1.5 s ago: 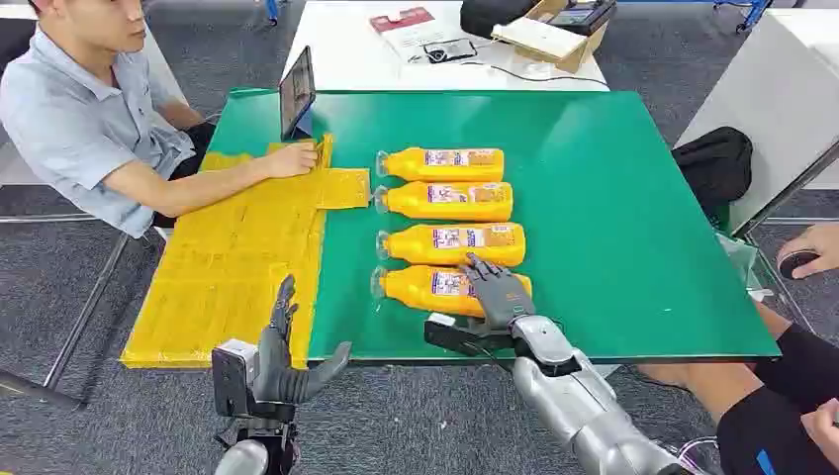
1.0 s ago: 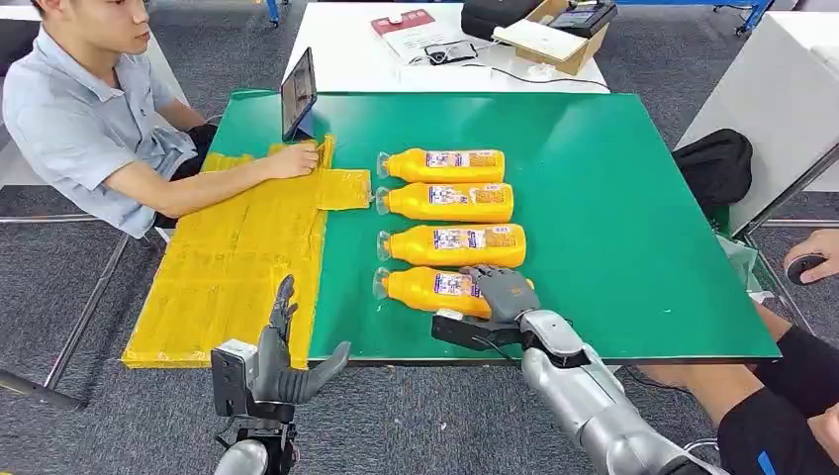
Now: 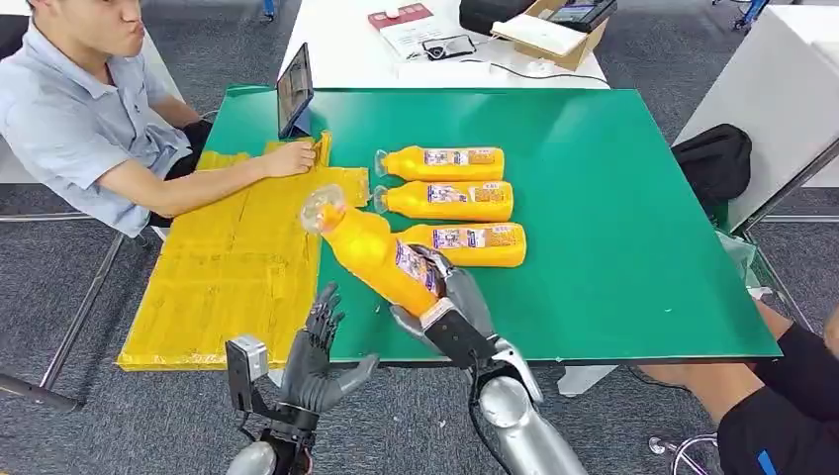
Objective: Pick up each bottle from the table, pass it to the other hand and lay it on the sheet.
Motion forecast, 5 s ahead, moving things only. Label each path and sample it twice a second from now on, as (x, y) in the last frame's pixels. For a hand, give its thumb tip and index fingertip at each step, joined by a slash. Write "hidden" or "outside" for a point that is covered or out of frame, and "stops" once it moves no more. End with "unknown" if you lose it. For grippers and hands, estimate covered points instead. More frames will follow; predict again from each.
orange detergent bottle: (383, 260) (339, 287) (295, 313) (275, 312) (270, 314) (249, 295) (224, 271) (214, 261) (226, 273) (236, 282) (245, 285)
black and grey handheld device: hidden hidden hidden hidden hidden hidden hidden (786, 449) (738, 437) (729, 426) (770, 417)
left robot hand: (376, 357)/(333, 285) (362, 347)/(325, 281) (348, 338)/(316, 278) (311, 336)/(291, 289) (309, 338)/(286, 291) (291, 319)/(250, 283) (269, 294)/(206, 273) (256, 282)/(189, 265) (257, 290)/(214, 260) (259, 296)/(230, 254) (275, 302)/(245, 241)
right robot hand: (393, 310)/(412, 245) (362, 338)/(371, 269) (331, 366)/(331, 292) (309, 379)/(311, 290) (294, 391)/(306, 289) (327, 378)/(337, 276) (373, 359)/(376, 261) (418, 342)/(420, 246) (463, 328)/(470, 233) (485, 318)/(492, 224) (471, 313)/(475, 223)
human hand on the left: (311, 143)/(316, 154) (310, 142)/(315, 153) (310, 142)/(315, 152) (309, 142)/(315, 152) (309, 142)/(315, 152) (310, 142)/(315, 152) (310, 142)/(316, 152) (311, 142)/(316, 152) (311, 142)/(316, 152) (311, 142)/(316, 153) (328, 161)/(334, 171)
human hand on the right: outside outside outside outside outside outside outside (763, 441)/(807, 442) (711, 430)/(756, 427) (700, 416)/(749, 415) (738, 405)/(793, 411)

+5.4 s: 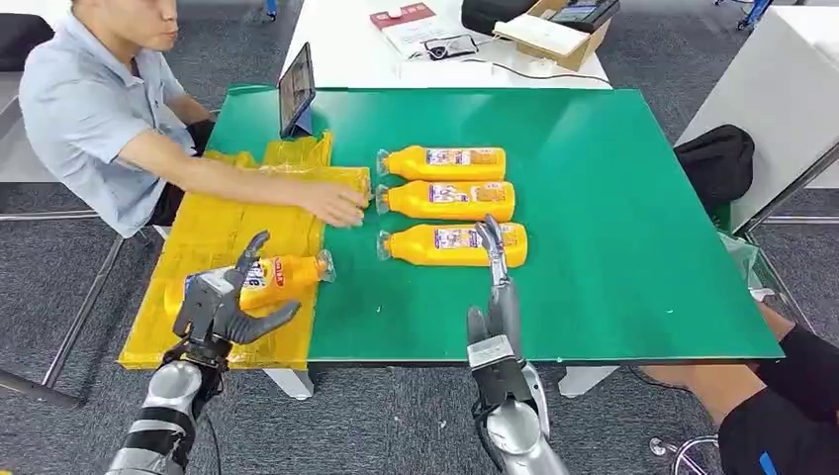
orange detergent bottle: (245, 285) (245, 285) (245, 285) (245, 285) (245, 285) (241, 268) (259, 179) (266, 143) stops
orange detergent bottle: (454, 244) (464, 272) (467, 279) (468, 276) (469, 273) (469, 270) (436, 240) (372, 267) (302, 316) (294, 310) (282, 286)
black and grey handheld device: hidden (814, 237) (788, 266) (782, 267) (776, 267) (814, 261) hidden hidden hidden hidden hidden
left robot hand: (298, 304)/(266, 234) (241, 227)/(187, 159) (244, 247)/(144, 203) (265, 255)/(176, 207) (285, 264)/(209, 210) (300, 272)/(232, 214) (347, 326)/(300, 257) (362, 343)/(322, 266) (355, 334)/(315, 258) (345, 325)/(315, 276) (328, 319)/(296, 266)
right robot hand: (473, 310)/(477, 224) (447, 297)/(475, 222) (468, 308)/(492, 247) (471, 303)/(489, 249) (473, 299)/(486, 251) (477, 294)/(488, 252) (442, 288)/(462, 233) (391, 323)/(406, 255) (342, 376)/(341, 293) (336, 394)/(328, 283) (296, 426)/(302, 304)
human hand on the left: (359, 196)/(368, 205) (397, 251)/(399, 277) (367, 160)/(380, 163) (312, 185)/(329, 184) (258, 210)/(278, 205) (197, 272)/(223, 272) (234, 177)/(267, 175) (270, 153)/(293, 156) (299, 172)/(304, 182) stops
human hand on the right: outside (815, 248)/(789, 230) (788, 278)/(760, 261) (780, 279)/(756, 262) (771, 280)/(752, 263) (821, 268)/(791, 255) outside outside outside outside (802, 462)/(827, 453)

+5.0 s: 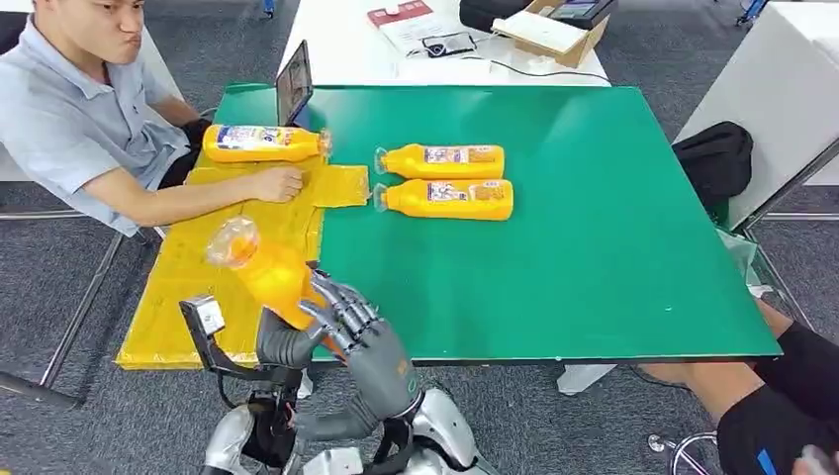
orange detergent bottle: (282, 286) (295, 256) (236, 274) (235, 275) (234, 275) (233, 271) (231, 259) (230, 247) (236, 223) (252, 179) (256, 171)
orange detergent bottle: (446, 199) (446, 199) (446, 199) (446, 199) (446, 199) (446, 211) (448, 240) (450, 270) (451, 287) (451, 287) (438, 283)
black and grey handheld device: hidden (708, 466) (691, 457) hidden hidden hidden hidden hidden (784, 267) (773, 265) hidden
left robot hand: (328, 319)/(296, 266) (323, 291)/(267, 243) (282, 277)/(246, 244) (291, 269)/(254, 223) (300, 260)/(261, 201) (292, 249)/(239, 187) (271, 252)/(202, 194) (250, 254)/(164, 202) (245, 261)/(155, 208) (266, 275)/(189, 212) (278, 282)/(207, 216)
right robot hand: (296, 426)/(302, 304) (312, 417)/(317, 281) (325, 407)/(324, 273) (327, 402)/(324, 275) (329, 398)/(325, 277) (345, 385)/(343, 274) (383, 358)/(389, 266) (421, 331)/(434, 258) (446, 314)/(465, 253) (453, 313)/(475, 251) (450, 312)/(466, 255)
human hand on the left: (298, 172)/(303, 182) (302, 172)/(307, 182) (300, 172)/(305, 182) (335, 170)/(342, 185) (370, 169)/(378, 187) (374, 189)/(382, 203) (331, 203)/(343, 220) (289, 216)/(305, 237) (273, 220)/(288, 240) (296, 208)/(304, 219) (301, 206)/(307, 215)
human hand on the right: (802, 462)/(827, 453) (686, 465)/(717, 454) (671, 463)/(712, 455) outside outside outside outside outside (779, 281)/(757, 261) (768, 279)/(750, 261) outside

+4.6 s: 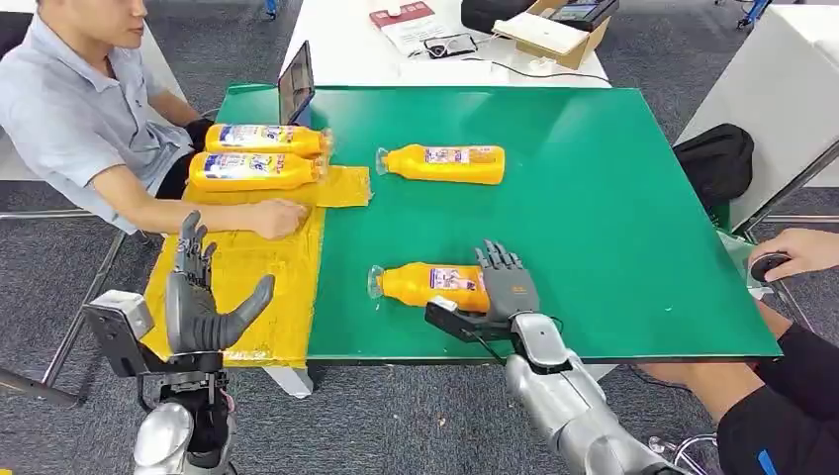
orange detergent bottle: (451, 287) (435, 281) (419, 275) (383, 278) (317, 295) (296, 306) (298, 312) (288, 288) (295, 257) (288, 251) (263, 273)
left robot hand: (270, 278)/(195, 213) (280, 283)/(210, 217) (290, 287)/(226, 222) (309, 302)/(253, 229) (342, 332)/(300, 240) (343, 333)/(303, 247) (347, 328)/(318, 268) (331, 300)/(291, 262) (324, 281)/(278, 239) (315, 275)/(276, 229) (309, 287)/(287, 236)
right robot hand: (455, 312)/(477, 251) (449, 312)/(463, 256) (443, 312)/(449, 261) (417, 323)/(416, 267) (362, 349)/(353, 274) (343, 364)/(335, 285) (330, 379)/(334, 282) (307, 405)/(315, 294) (309, 413)/(317, 283) (322, 413)/(327, 268) (331, 406)/(332, 265)
human hand on the right: (766, 278)/(749, 261) outside outside outside outside outside outside outside outside outside (749, 448)/(789, 447)

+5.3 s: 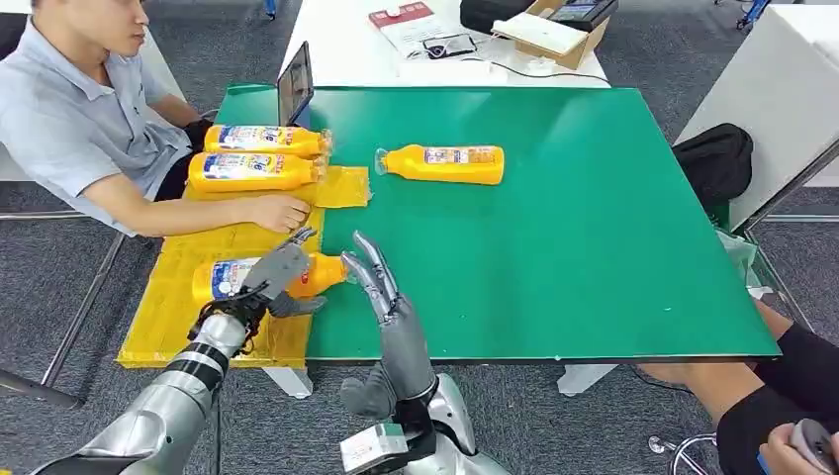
orange detergent bottle: (271, 278) (271, 278) (271, 278) (271, 278) (262, 263) (252, 246) (246, 210) (245, 202) stops
orange detergent bottle: (442, 164) (442, 164) (453, 180) (458, 246) (456, 265) (455, 275) (451, 275) (438, 269) (424, 220) (344, 256) (308, 277)
black and grey handheld device: (813, 444) hidden hidden (810, 246) (781, 254) (752, 262) (744, 270) (813, 277) hidden hidden hidden
left robot hand: (324, 302)/(313, 231) (312, 248)/(262, 188) (255, 259)/(175, 216) (240, 268)/(148, 227) (271, 275)/(190, 223) (301, 282)/(232, 221) (320, 280)/(260, 214) (327, 282)/(270, 214) (361, 327)/(314, 244) (368, 334)/(317, 260) (355, 328)/(307, 261)
right robot hand: (345, 390)/(343, 255) (316, 409)/(330, 272) (391, 353)/(411, 252) (453, 321)/(476, 241) (465, 313)/(489, 241) (474, 304)/(501, 241) (477, 299)/(491, 251) (473, 300)/(478, 254) (446, 282)/(475, 222) (389, 311)/(408, 241) (361, 332)/(376, 259)
human hand on the left: (304, 202)/(309, 211) (303, 201)/(308, 210) (370, 191)/(374, 206) (399, 237)/(406, 255) (345, 236)/(355, 259) (289, 225)/(301, 254) (271, 198)/(287, 217) (253, 234)/(264, 245) (261, 245)/(268, 255) (238, 243)/(246, 253) (209, 241)/(216, 251)
human hand on the right: (776, 434)/(832, 436) outside outside (814, 256)/(785, 239) (782, 265)/(757, 250) (751, 274)/(729, 260) (743, 282)/(722, 268) (805, 274)/(797, 262) outside outside outside

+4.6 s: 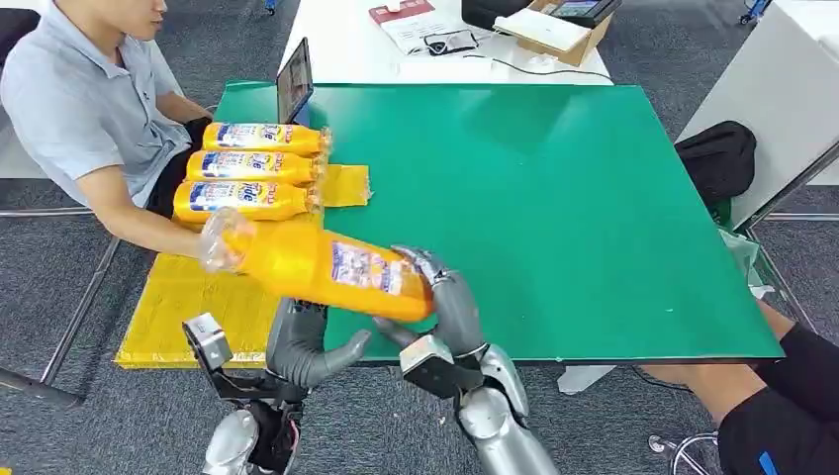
orange detergent bottle: (325, 268) (303, 280) (281, 292) (273, 286) (268, 267) (269, 249) (274, 246) (265, 257) (261, 269) (258, 279) (276, 263)
black and grey handheld device: hidden hidden hidden hidden hidden hidden (719, 435) (728, 418) (785, 398) hidden hidden
left robot hand: (367, 333)/(315, 262) (352, 327)/(305, 261) (338, 321)/(295, 259) (333, 308)/(280, 253) (324, 286)/(251, 247) (304, 271)/(235, 239) (292, 272)/(250, 225) (290, 278)/(260, 228) (299, 295)/(280, 232) (319, 307)/(308, 236) (339, 302)/(311, 232)
right robot hand: (376, 320)/(392, 248) (357, 335)/(372, 262) (338, 350)/(352, 275) (324, 374)/(342, 283) (347, 371)/(375, 271) (395, 339)/(422, 247) (402, 338)/(410, 245) (387, 344)/(398, 250) (353, 357)/(381, 261) (324, 367)/(364, 273) (337, 365)/(380, 273)
human hand on the left: (232, 243)/(240, 253) (203, 240)/(210, 251) (174, 237)/(180, 249) (165, 237)/(170, 249) (165, 235)/(172, 248) (166, 234)/(173, 248) (169, 236)/(176, 250) (169, 235)/(177, 249) (173, 234)/(181, 249) (176, 234)/(184, 249) (177, 203)/(183, 209)
human hand on the right: outside outside outside outside outside (752, 457)/(773, 447) (696, 440)/(738, 437) (705, 420)/(741, 415) (759, 398)/(792, 383) (801, 386)/(826, 370) outside

